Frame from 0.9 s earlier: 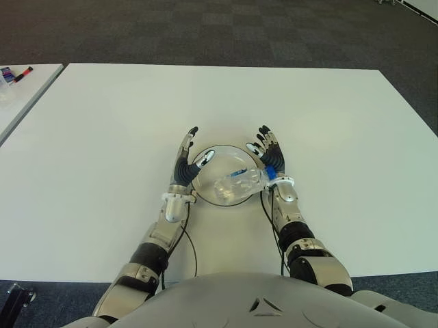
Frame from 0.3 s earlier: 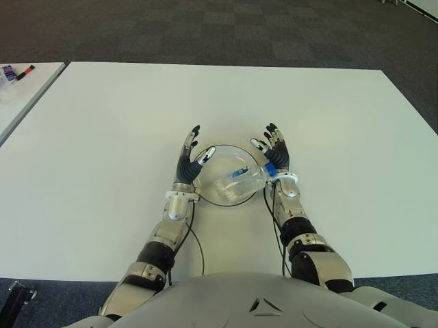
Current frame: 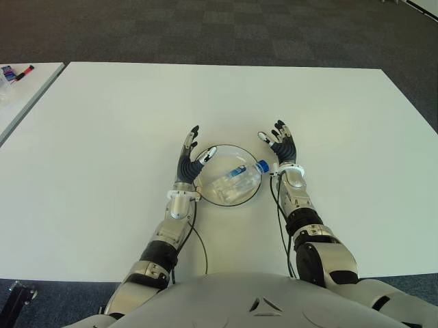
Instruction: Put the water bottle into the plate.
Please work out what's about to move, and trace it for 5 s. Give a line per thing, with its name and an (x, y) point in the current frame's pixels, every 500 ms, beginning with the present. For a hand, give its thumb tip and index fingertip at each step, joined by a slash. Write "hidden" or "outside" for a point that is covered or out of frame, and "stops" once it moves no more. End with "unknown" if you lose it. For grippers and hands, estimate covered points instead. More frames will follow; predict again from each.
clear water bottle with blue cap: (239, 181) (222, 167) (220, 165) (224, 171) stops
left robot hand: (216, 148)/(198, 126) (209, 147)/(188, 126) (209, 148)/(186, 126) (209, 148)/(185, 127) (207, 148)/(184, 128) (200, 145)/(177, 126) (192, 142)/(170, 125) (185, 139)/(163, 124) (185, 136)/(165, 122) (185, 135)/(167, 124) (189, 139)/(169, 126)
right robot hand: (259, 133)/(279, 121) (260, 131)/(281, 119) (260, 130)/(281, 119) (259, 131)/(280, 119) (260, 132)/(279, 119) (259, 137)/(277, 122) (259, 141)/(274, 124) (258, 146)/(272, 127) (260, 147)/(274, 127) (261, 147)/(274, 126) (262, 144)/(278, 127)

